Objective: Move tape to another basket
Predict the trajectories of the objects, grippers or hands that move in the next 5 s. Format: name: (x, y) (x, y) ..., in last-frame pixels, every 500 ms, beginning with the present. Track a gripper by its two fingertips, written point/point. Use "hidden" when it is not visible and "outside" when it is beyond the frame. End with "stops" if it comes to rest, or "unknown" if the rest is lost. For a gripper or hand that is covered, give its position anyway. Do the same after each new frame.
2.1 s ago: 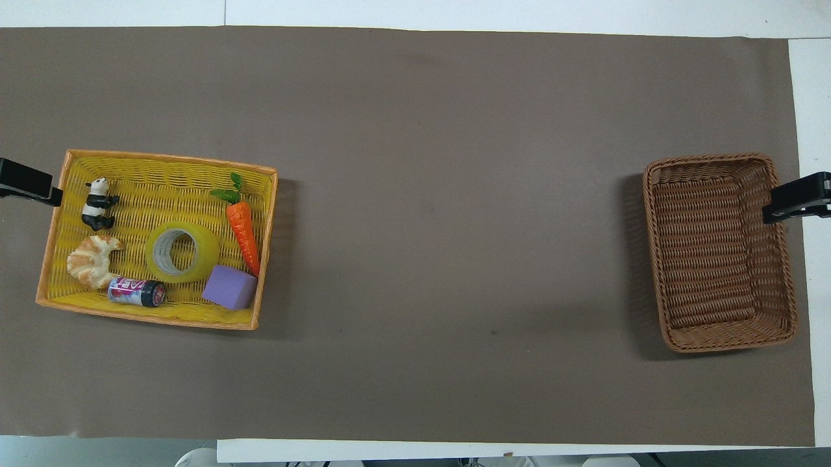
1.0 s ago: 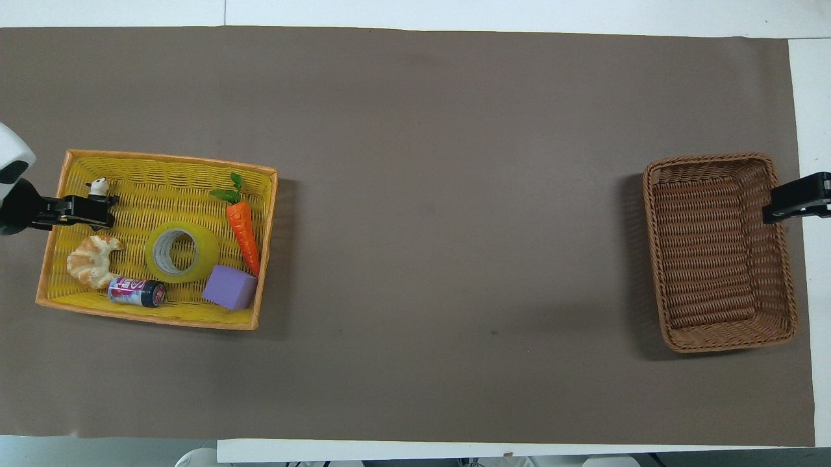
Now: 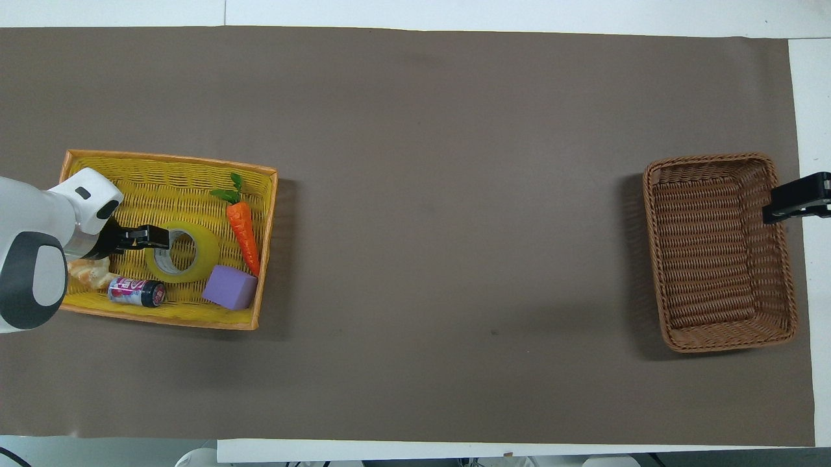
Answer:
yellow tape roll: (182, 252) (182, 252) (182, 252) (181, 251) (171, 223) (238, 196) (326, 201) (360, 210) stops
robot's left gripper: (161, 241)/(118, 246) (166, 249)/(128, 254) (169, 251)/(134, 255) (168, 253)/(147, 255) (149, 232)/(138, 234) (225, 195)/(214, 198) (346, 223)/(334, 227) (342, 219)/(330, 223) (348, 220)/(336, 224) stops
robot's right gripper: outside/(769, 216) outside/(769, 216) outside/(769, 216) outside/(766, 216) (809, 222)/(741, 221) (723, 218)/(675, 221) (633, 235)/(608, 233) (593, 231)/(585, 235) (542, 228)/(533, 231) (489, 227)/(470, 224) (446, 229)/(423, 219)

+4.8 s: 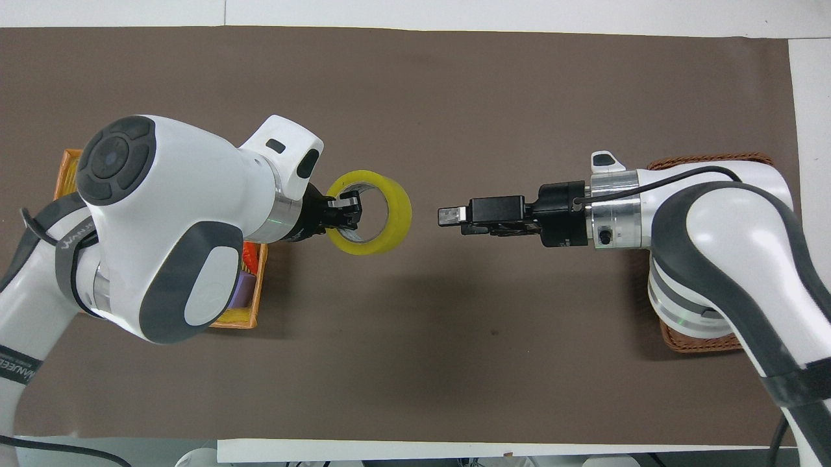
yellow tape roll: (366, 213) (366, 213) (366, 213) (366, 214) (364, 217) (362, 217) (358, 218) (358, 215) (368, 206) (462, 196) (614, 212)
robot's left gripper: (349, 222)/(337, 226) (349, 222)/(337, 226) (349, 223)/(337, 227) (349, 223)/(337, 227) (349, 227)/(337, 231) (345, 227)/(333, 231) (352, 229)/(320, 238) (209, 201)/(146, 223) (28, 197)/outside (13, 198)/outside (8, 188)/outside
robot's right gripper: (460, 227)/(439, 219) (433, 225)/(408, 211) (419, 219)/(393, 204) (407, 223)/(380, 208) (403, 222)/(379, 209) (396, 221)/(380, 213) (393, 223)/(376, 216) (392, 224)/(375, 217) (394, 222)/(378, 215) (483, 209)/(471, 203) (628, 220)/(623, 213)

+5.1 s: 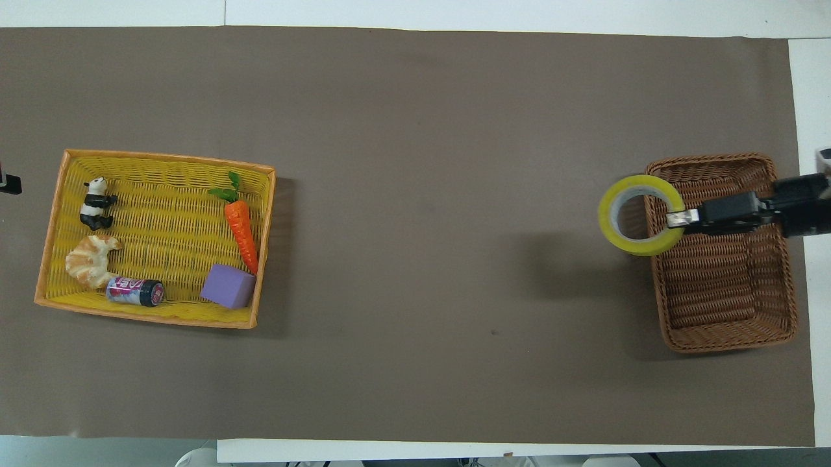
yellow tape roll: (641, 215) (732, 246) (726, 258) (722, 263) (717, 265) (717, 265) (722, 260) stops
robot's left gripper: (7, 186)/outside outside outside (22, 192)/outside stops
robot's right gripper: (658, 226)/(654, 219) (758, 256)/(755, 253) (753, 265)/(750, 264) (748, 267)/(744, 269) (742, 269)/(737, 271) (743, 267)/(737, 271) (773, 244)/(759, 260) (813, 215)/(774, 236) outside/(789, 220) outside/(773, 200) outside/(795, 198)

